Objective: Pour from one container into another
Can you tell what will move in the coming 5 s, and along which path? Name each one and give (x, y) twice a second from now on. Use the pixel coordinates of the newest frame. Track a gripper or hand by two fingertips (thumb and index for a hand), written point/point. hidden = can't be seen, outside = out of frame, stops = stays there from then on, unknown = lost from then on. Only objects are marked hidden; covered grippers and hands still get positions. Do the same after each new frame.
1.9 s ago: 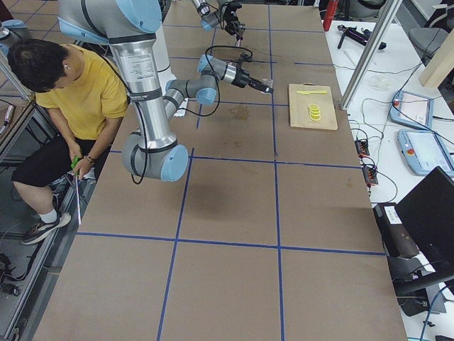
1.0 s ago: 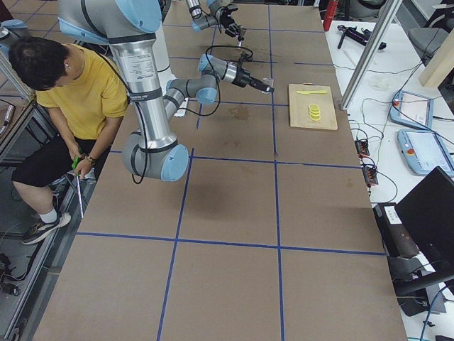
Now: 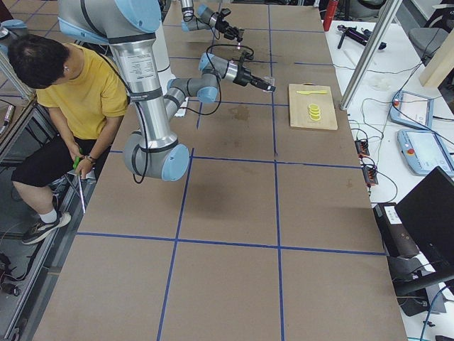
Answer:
steel jigger: (239, 39) (239, 41) (238, 43) (238, 46) (237, 47) stops
robot's left gripper: (239, 44)/(238, 45) (239, 45)/(238, 46) (239, 49)/(238, 51) (239, 51)/(237, 52) (238, 52)/(237, 53) stops

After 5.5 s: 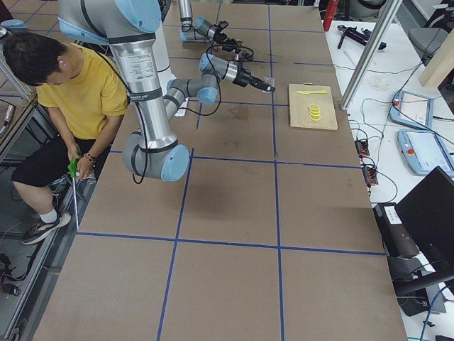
green-handled reacher tool: (74, 185) (75, 186) (76, 181) (77, 178) stops
hand on the left: (79, 158)/(72, 163) (82, 159)/(74, 164) (38, 128)/(31, 135) (16, 77)/(17, 81) (64, 49)/(72, 49) (63, 48)/(70, 45) (54, 47)/(59, 43) (45, 47)/(47, 40) (43, 47)/(43, 39) (48, 46)/(48, 38) (53, 46)/(53, 37)
hand on the right: (77, 171)/(79, 179) (64, 89)/(57, 94) (66, 127)/(68, 134) (68, 163)/(78, 171) stops
robot's left gripper: (238, 55)/(236, 57) (238, 56)/(236, 57) (238, 55)/(236, 57) (238, 55)/(236, 57) (239, 52)/(233, 57) (239, 51)/(232, 56) (239, 49)/(232, 55) (240, 47)/(233, 53) (241, 45)/(234, 51) (243, 41)/(236, 46) (252, 34)/(243, 41)

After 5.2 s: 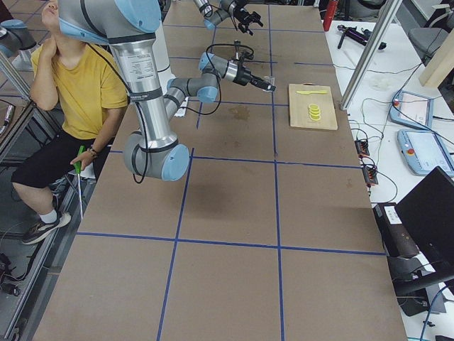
small clear glass cup: (269, 84) (269, 84) (268, 85) (268, 86) (268, 86) (268, 85) (268, 85) (267, 83) (265, 92) (262, 104) (252, 124)
hand on the left: (55, 45)/(55, 37) (55, 45)/(55, 37) (56, 45)/(55, 36) (56, 46)/(53, 38) (72, 49)/(77, 52) (75, 46)/(84, 50) (76, 43)/(87, 46) stops
robot's left gripper: (258, 31)/(249, 39) (272, 22)/(262, 31) (284, 9)/(276, 20) outside/(288, 3) outside/(278, 4) (265, 2)/(261, 11) outside/(256, 6) outside/(250, 4) stops
robot's right gripper: (272, 87)/(275, 90) (272, 88)/(275, 90) (272, 89)/(275, 91) (272, 90)/(275, 92) (272, 90)/(275, 92) (272, 89)/(275, 91) (271, 88)/(275, 91) (272, 87)/(275, 89) (270, 91)/(274, 95) (266, 106)/(269, 112) (256, 128)/(258, 135)

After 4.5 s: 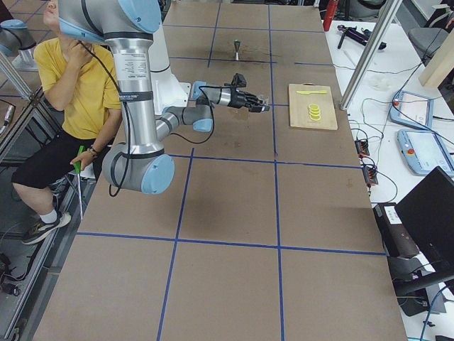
small clear glass cup: (262, 103) (252, 124) (243, 140) (237, 146) (231, 152) (228, 156) (228, 155) (229, 154) (230, 156) stops
hand on the left: (74, 43)/(87, 44) (74, 42)/(88, 44) (75, 53)/(87, 55) (75, 95)/(81, 99) (75, 136)/(76, 142) (76, 161)/(73, 169) stops
robot's right gripper: (266, 105)/(269, 111) (257, 127)/(258, 134) (246, 144)/(247, 151) (236, 150)/(237, 158) (234, 153)/(235, 161) (233, 154)/(234, 162) (232, 154)/(234, 161) (233, 153)/(235, 161) (235, 155)/(236, 162) stops

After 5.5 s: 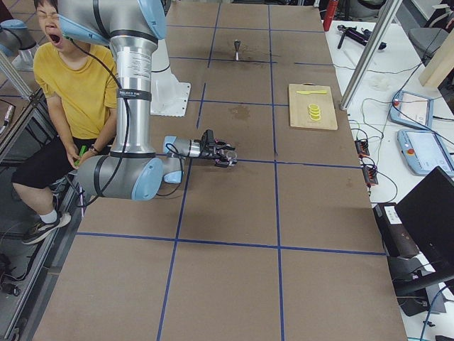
robot's right gripper: (236, 151)/(238, 162) (236, 148)/(238, 162) (242, 148)/(243, 162) (247, 141)/(249, 155) (263, 142)/(266, 157) (278, 157)/(284, 173) (275, 183)/(283, 203) (260, 203)/(263, 227) (230, 225)/(229, 251) (223, 227)/(221, 253) (221, 230)/(218, 256)

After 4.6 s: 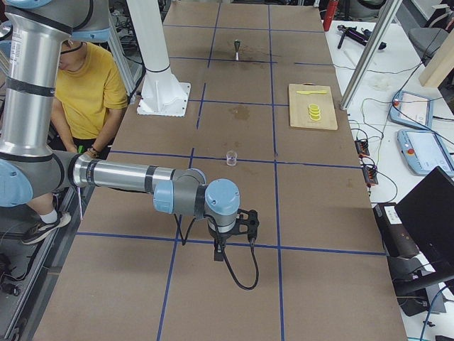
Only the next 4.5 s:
robot's right gripper: (222, 228)/(220, 254) (222, 229)/(220, 255) (224, 225)/(223, 250) (225, 221)/(225, 247) (226, 219)/(226, 245) (227, 219)/(228, 244) stops

